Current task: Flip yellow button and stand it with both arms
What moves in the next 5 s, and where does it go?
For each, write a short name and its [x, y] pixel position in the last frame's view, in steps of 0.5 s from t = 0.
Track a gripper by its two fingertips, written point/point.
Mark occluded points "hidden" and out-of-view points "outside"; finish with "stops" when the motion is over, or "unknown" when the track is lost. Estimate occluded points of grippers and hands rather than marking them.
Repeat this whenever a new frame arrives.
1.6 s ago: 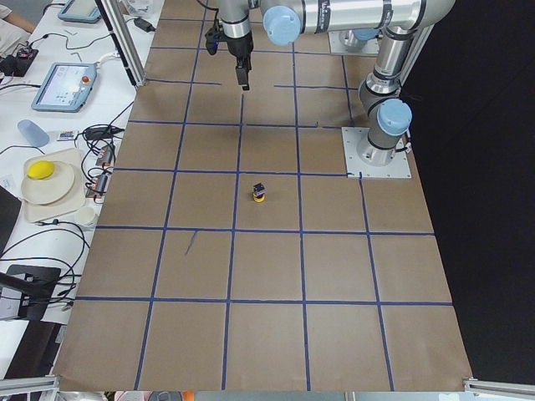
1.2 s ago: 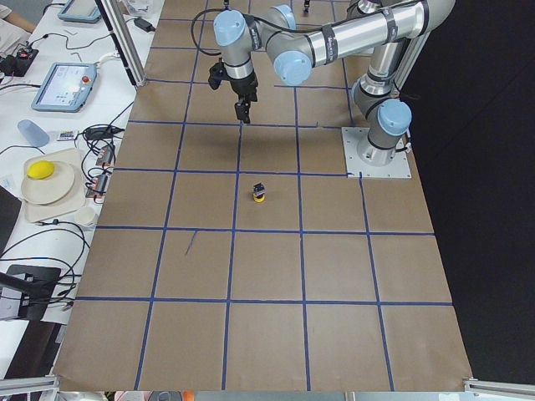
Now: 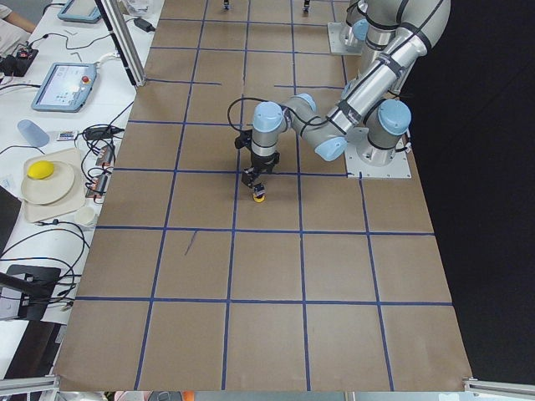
robot's left gripper: [251, 187]/[269, 174] [252, 196]/[268, 184] [252, 193]/[264, 185] [252, 180]/[260, 175] [257, 141]/[265, 133] [264, 89]/[268, 78] [268, 41]/[271, 29] [269, 9]/outside outside stops

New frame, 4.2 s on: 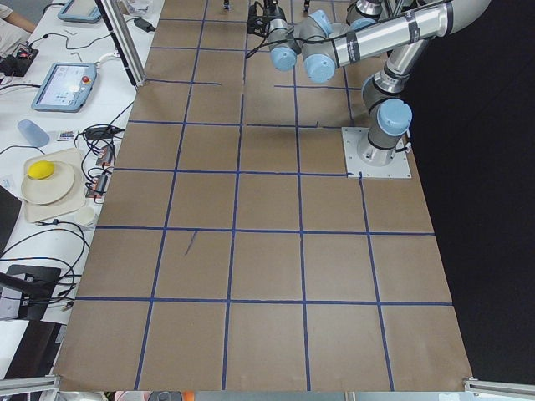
robot's left gripper: outside outside outside outside outside outside [266, 7]/outside [272, 24]/outside [275, 56]/[280, 31] [268, 74]/[269, 51] [263, 81]/[265, 62]

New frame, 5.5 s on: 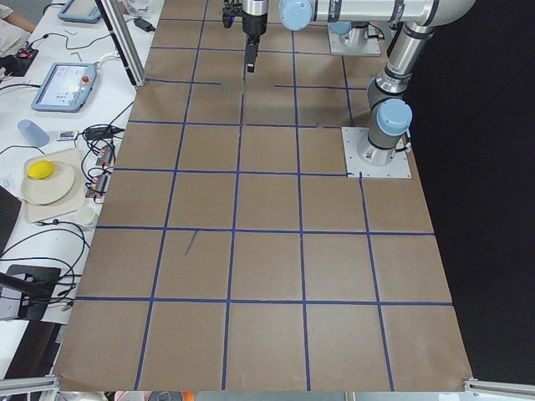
robot's left gripper: [251, 73]/[254, 58] [244, 66]/[247, 51] [245, 62]/[247, 46] [245, 63]/[247, 46] [246, 63]/[247, 47] [245, 63]/[247, 46] [245, 62]/[247, 46] [244, 61]/[246, 45] [244, 60]/[246, 44] [250, 66]/[249, 48] [253, 59]/[250, 41]
robot's right gripper: outside outside outside outside [271, 0]/outside [271, 1]/outside outside outside outside outside outside

